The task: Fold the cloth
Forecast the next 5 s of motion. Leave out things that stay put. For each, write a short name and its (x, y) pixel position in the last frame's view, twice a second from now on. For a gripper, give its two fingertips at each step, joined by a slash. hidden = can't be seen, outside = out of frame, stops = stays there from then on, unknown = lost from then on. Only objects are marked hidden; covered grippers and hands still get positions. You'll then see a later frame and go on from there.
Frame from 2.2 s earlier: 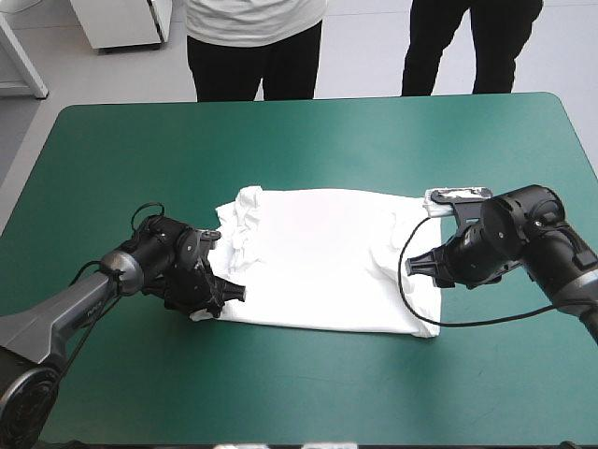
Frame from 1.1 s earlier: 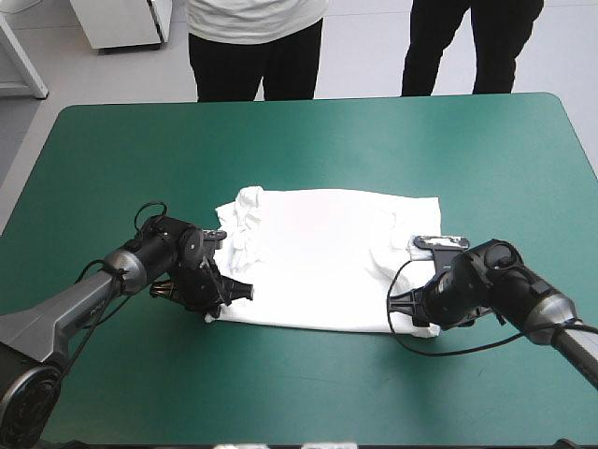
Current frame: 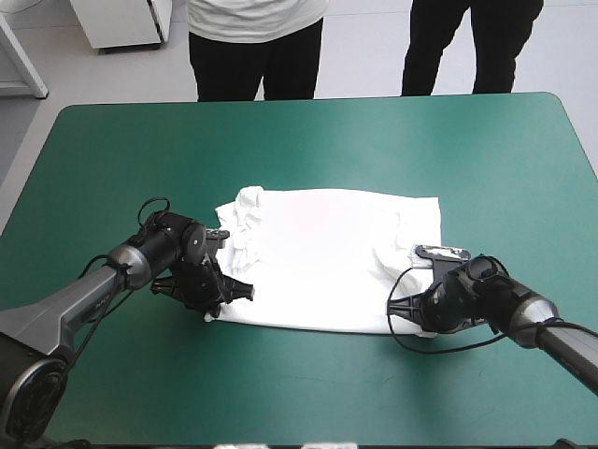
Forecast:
white cloth: (326, 261) (326, 244) (328, 221) (327, 212) stops
left gripper: (209, 311)/(214, 313) (211, 257)/(216, 258) (226, 202)/(231, 203) (236, 184)/(241, 186) (246, 183)/(260, 187) (256, 181)/(279, 187) (267, 180)/(299, 189) (309, 218)/(319, 222) (313, 223)/(320, 225) stops
right gripper: (423, 326)/(430, 326) (424, 287)/(431, 287) (437, 225)/(444, 225) (431, 192)/(437, 192) (429, 188)/(448, 188) (427, 185)/(458, 185) (425, 181)/(468, 181) (453, 176)/(494, 177) (435, 184)/(471, 193) (425, 203)/(441, 196) (418, 222)/(415, 195)

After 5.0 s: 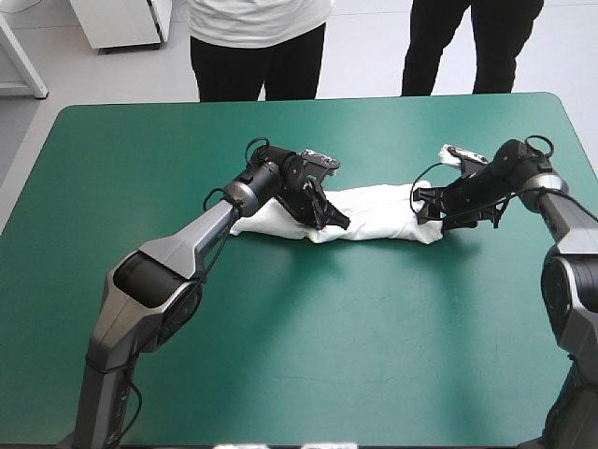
white cloth: (332, 212) (328, 212) (320, 204) (314, 198) (311, 199) (301, 200) (283, 202) (278, 209) stops
left gripper: (313, 223)/(320, 225) (313, 223)/(320, 225) (313, 223)/(320, 225) (308, 222)/(315, 225) (271, 231)/(277, 234) (215, 281)/(221, 284) (188, 314)/(194, 318) (192, 320)/(197, 324) stops
right gripper: (419, 223)/(415, 195) (411, 212)/(410, 206) (393, 191)/(392, 185) (376, 173)/(375, 167) (373, 173)/(372, 168) (348, 176)/(347, 171) (281, 191)/(286, 185) (262, 195)/(283, 189) (294, 194)/(322, 186) (318, 214)/(353, 204) (313, 226)/(341, 219)

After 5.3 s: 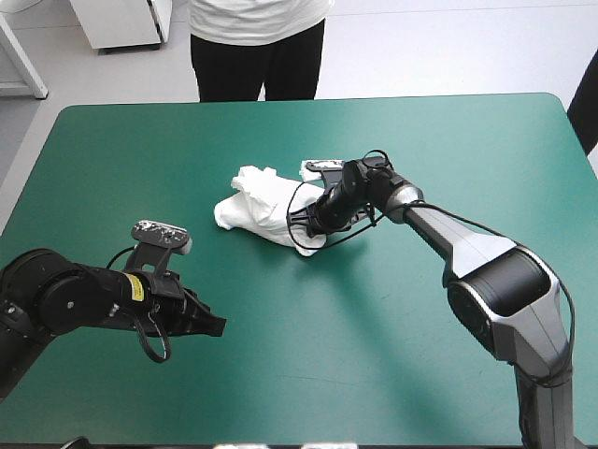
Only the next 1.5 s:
white cloth: (278, 210) (280, 210) (341, 207) (457, 215)
right gripper: (310, 234)/(334, 228) (317, 231)/(323, 229) (378, 224)/(383, 222) (491, 235)/(497, 233)

